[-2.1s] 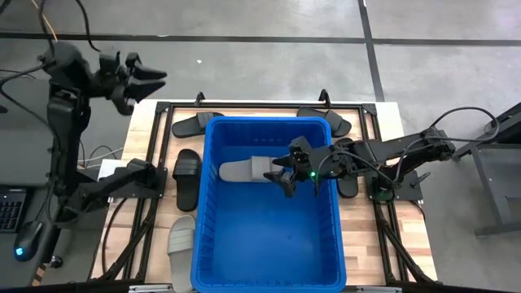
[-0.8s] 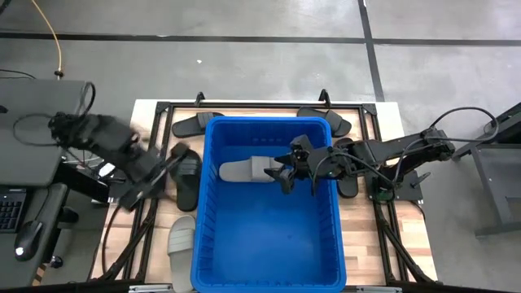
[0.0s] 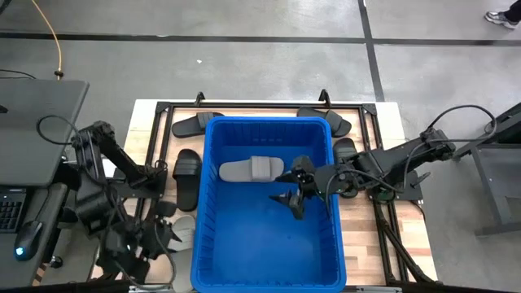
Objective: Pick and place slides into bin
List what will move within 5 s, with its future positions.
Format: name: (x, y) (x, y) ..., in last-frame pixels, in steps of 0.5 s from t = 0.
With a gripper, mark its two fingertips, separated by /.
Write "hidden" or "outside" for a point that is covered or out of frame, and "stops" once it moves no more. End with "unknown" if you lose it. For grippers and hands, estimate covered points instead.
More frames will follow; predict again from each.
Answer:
light gray slide: (182, 254) (182, 254) (182, 254) (182, 254) (182, 253) (180, 256) (176, 270) (174, 283) (178, 288) (190, 279) (215, 249)
robot's left gripper: (179, 245)/(176, 253) (169, 253)/(164, 271) (173, 252)/(171, 272) (176, 246)/(180, 263) (176, 234)/(181, 247) (176, 245)/(177, 246) (170, 249)/(170, 249) (163, 274)/(163, 274) outside (199, 263)/(199, 263) (225, 224)/(225, 224)
robot's right gripper: (271, 197)/(276, 181) (273, 202)/(277, 186) (273, 203)/(278, 188) (280, 221)/(281, 203) (284, 228)/(285, 210) (281, 221)/(284, 204) (281, 219)/(284, 201) (283, 224)/(285, 208) (287, 233)/(289, 219) (284, 239)/(283, 225) (284, 239)/(283, 227)

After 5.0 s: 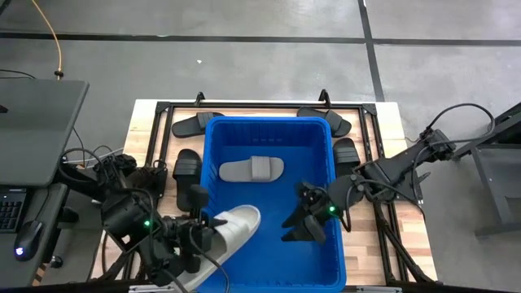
light gray slide: (215, 249) (221, 238) (224, 239) (227, 239) (250, 234) (264, 218) (266, 209) (260, 158) (256, 160) (253, 161) (252, 161)
robot's left gripper: (225, 224)/(225, 224) (229, 215)/(229, 215) (232, 212)/(232, 212) (233, 215)/(233, 216) (218, 229)/(219, 235) (236, 267)/(237, 273) (219, 236)/(219, 238) (180, 165)/(180, 166) (168, 145)/(167, 146) stops
robot's right gripper: (284, 239)/(283, 227) (271, 209)/(275, 202) (252, 210)/(254, 206) (256, 213)/(256, 212) (281, 206)/(281, 206) (288, 196)/(288, 196) (290, 191)/(290, 191) (284, 151)/(284, 151) (270, 158)/(270, 158) stops

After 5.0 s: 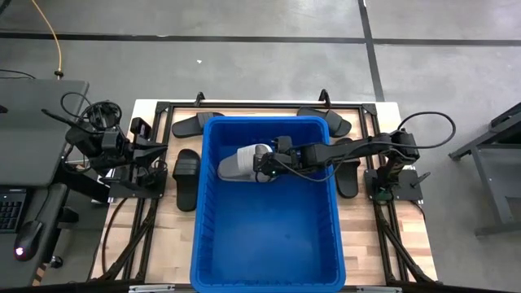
robot's left gripper: (167, 148)/(167, 149) (167, 148)/(167, 149) (167, 148)/(167, 149) (168, 149)/(168, 150) (169, 151)/(169, 152) (169, 153)/(168, 154) (170, 151)/(170, 152) (171, 149)/(171, 150) (174, 143)/(174, 144) (177, 148)/(177, 149) (178, 149)/(178, 150)
robot's right gripper: (267, 158)/(267, 158) (268, 167)/(275, 167) (267, 179)/(281, 177) (271, 182)/(286, 177) (268, 174)/(281, 168) (286, 206)/(294, 198) (319, 256)/(327, 247) (357, 282)/(366, 270) (381, 245)/(387, 227) (363, 233)/(372, 217) (360, 189)/(362, 181)

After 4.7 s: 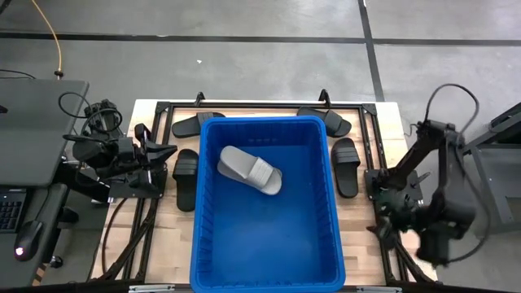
robot's right gripper: (367, 228)/(376, 215) (356, 183)/(361, 176) (353, 176)/(363, 173) (345, 166)/(356, 162) (351, 179)/(360, 167) (343, 186)/(352, 172) (346, 181)/(355, 167) (355, 185)/(364, 171) (338, 175)/(345, 164) (360, 115)/(366, 121) (343, 133)/(347, 143)

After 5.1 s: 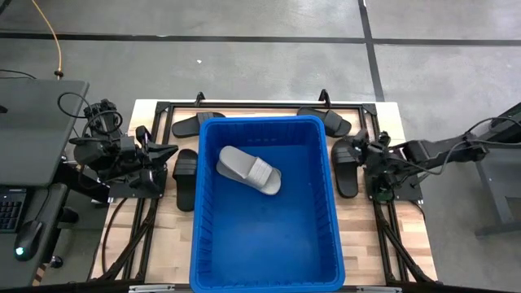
black slide: (346, 167) (346, 167) (346, 167) (346, 167) (346, 167) (345, 166) (347, 156) (357, 133) (355, 114) (324, 108) (293, 114)
robot's left gripper: (178, 148)/(179, 149) (178, 148)/(178, 149) (178, 147)/(178, 148) (177, 146)/(177, 146) (177, 145)/(177, 146) (177, 145)/(177, 146) (177, 145)/(177, 146) (177, 145)/(177, 146) (176, 143)/(177, 147) (176, 137)/(179, 150) (184, 154)/(186, 166)
robot's right gripper: (342, 137)/(346, 148) (339, 152)/(348, 163) (337, 156)/(347, 166) (335, 156)/(344, 166) (343, 151)/(353, 160) (337, 156)/(337, 157) (337, 149)/(337, 149) (348, 127)/(348, 127) (348, 106)/(348, 106) (322, 102)/(322, 102) (289, 113)/(289, 113)

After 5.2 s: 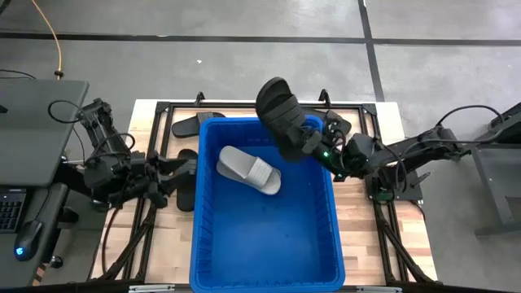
black slide: (282, 119) (262, 131) (244, 141) (234, 137) (225, 137) (220, 142) (217, 150) (224, 159) (238, 168) (235, 168) (258, 161)
robot's left gripper: (188, 161)/(190, 173) (210, 168)/(214, 181) (217, 165)/(222, 179) (220, 162)/(226, 175) (220, 156)/(227, 168) (223, 156)/(231, 169) (230, 168)/(230, 170) (232, 179)/(233, 180) (235, 188)/(235, 188) (235, 190)/(235, 190) (235, 202)/(235, 203)
robot's right gripper: (282, 118)/(282, 118) (264, 134)/(264, 134) (244, 145)/(244, 145) (229, 143)/(229, 143) (226, 137)/(226, 137) (221, 143)/(221, 143) (219, 160)/(219, 160) (223, 173)/(222, 172) (235, 162)/(234, 157) (235, 162)/(235, 162) (252, 161)/(252, 161)

